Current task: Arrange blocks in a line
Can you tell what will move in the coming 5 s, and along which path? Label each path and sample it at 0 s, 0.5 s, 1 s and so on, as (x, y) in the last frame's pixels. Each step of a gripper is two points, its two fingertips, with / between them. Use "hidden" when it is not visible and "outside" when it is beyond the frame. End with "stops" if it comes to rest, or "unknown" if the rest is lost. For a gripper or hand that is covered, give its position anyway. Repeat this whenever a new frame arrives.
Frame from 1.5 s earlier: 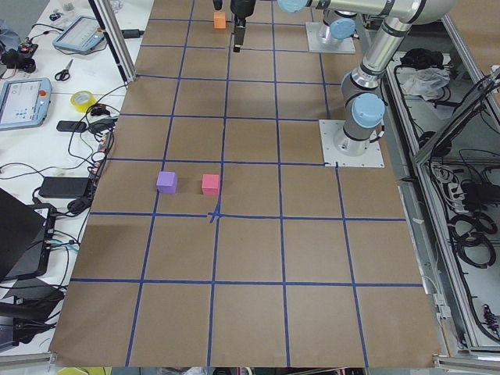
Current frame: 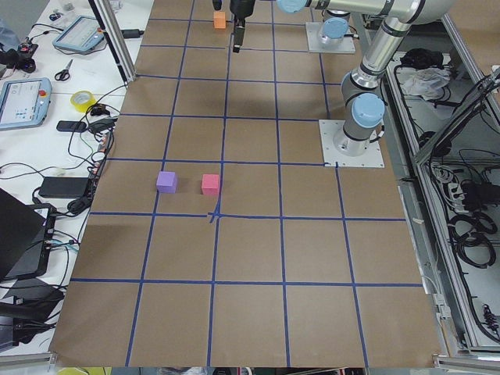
orange block: (220, 20) (220, 20) (220, 20) (220, 20) (220, 20) (220, 20) (220, 20) (218, 16) (211, 17) (203, 44) (196, 69)
robot's right gripper: outside (223, 5)/outside (216, 16)/(214, 6) (216, 22)/(215, 12) (215, 20)/(214, 11) (216, 22)/(216, 14) (220, 29)/(219, 21) (220, 24)/(220, 19) (212, 20)/(212, 13) (202, 45)/(202, 38) (197, 77)/(198, 70)

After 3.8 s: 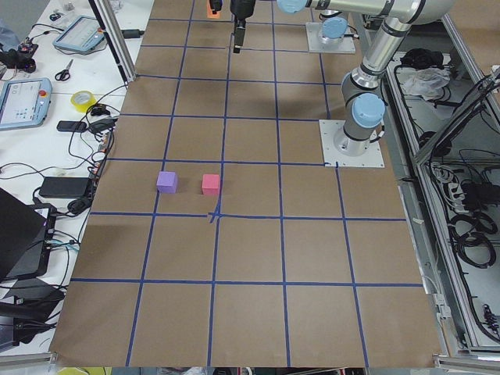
orange block: (213, 9) (205, 36) (197, 63) (197, 73) (199, 80) stops
robot's left gripper: (236, 54)/(235, 38) (236, 54)/(235, 38) (236, 53)/(235, 38) (236, 53)/(235, 38) (236, 53)/(236, 37) (229, 61)/(228, 45) (208, 80)/(208, 64) (193, 79)/(195, 65) (192, 85)/(193, 72) (196, 89)/(197, 77) (197, 92)/(198, 81)
robot's right gripper: (215, 17)/(216, 12) (205, 36)/(206, 29) (197, 68)/(197, 61) (201, 89)/(201, 82) (202, 88)/(203, 77) (207, 62)/(209, 50) (217, 15)/(218, 4) outside outside outside outside

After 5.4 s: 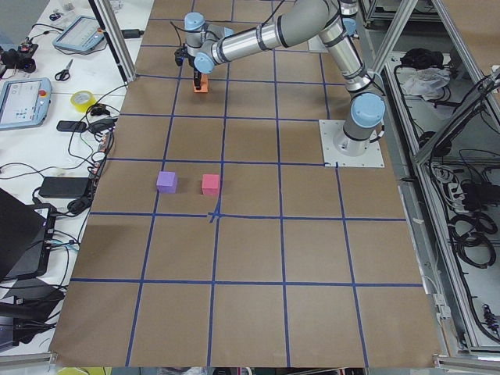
orange block: (201, 83) (199, 103) (197, 130) (191, 145) (185, 158) (182, 168) (184, 174) (186, 176) (186, 178) stops
robot's left gripper: (198, 91)/(199, 84) (196, 108)/(197, 101) (194, 138)/(196, 130) (190, 162)/(191, 153) (178, 168)/(181, 158) (178, 177)/(181, 167) (180, 183)/(182, 172) (182, 185)/(184, 174) (183, 187)/(185, 176) stops

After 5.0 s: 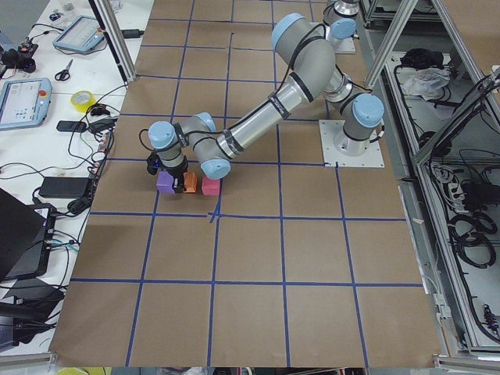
robot's left gripper: (184, 190)/(186, 179) (183, 190)/(185, 180) (182, 191)/(185, 180) (183, 191)/(185, 181) (183, 193)/(187, 174) (181, 192)/(186, 173) (179, 192)/(184, 174) (179, 189)/(184, 171) (179, 167)/(185, 149) (193, 127)/(196, 109) (220, 100)/(222, 83)

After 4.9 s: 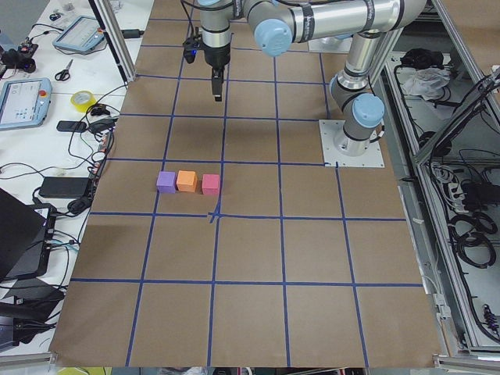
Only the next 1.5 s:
robot's left gripper: (218, 102)/(220, 84) (226, 91)/(225, 75) (228, 64)/(227, 49) (231, 55)/(231, 40)

